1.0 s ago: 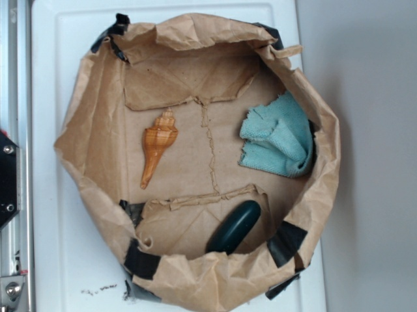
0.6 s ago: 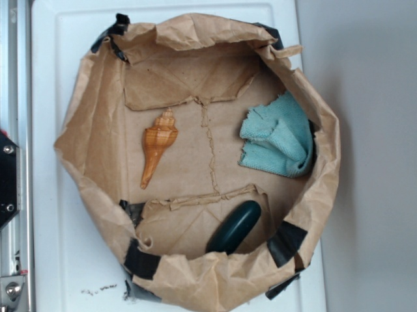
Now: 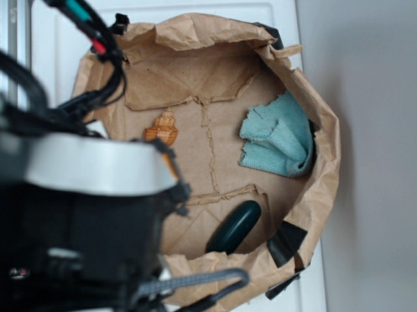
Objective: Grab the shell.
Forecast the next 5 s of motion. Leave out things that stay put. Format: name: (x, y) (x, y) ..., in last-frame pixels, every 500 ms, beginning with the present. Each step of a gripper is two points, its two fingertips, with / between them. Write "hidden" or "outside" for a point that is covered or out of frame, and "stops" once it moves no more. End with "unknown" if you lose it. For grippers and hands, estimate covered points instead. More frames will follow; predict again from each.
black robot gripper: (163, 274)/(106, 155) (172, 268)/(114, 156) (208, 239)/(153, 143) (211, 201)/(159, 120) (213, 164)/(165, 96) (212, 133)/(167, 77) (203, 127)/(154, 77) (198, 146)/(146, 92) (173, 160)/(126, 101) (179, 156)/(132, 100) (185, 152)/(138, 99)

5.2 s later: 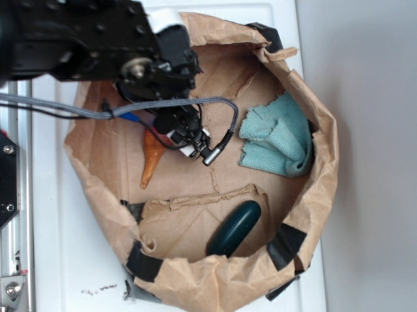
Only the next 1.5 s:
orange spiral seashell: (158, 143) (156, 144) (146, 147) (145, 153)
black robot gripper: (188, 150)/(140, 99) (184, 153)/(145, 110) (176, 143)/(149, 116) (173, 144)/(153, 123)

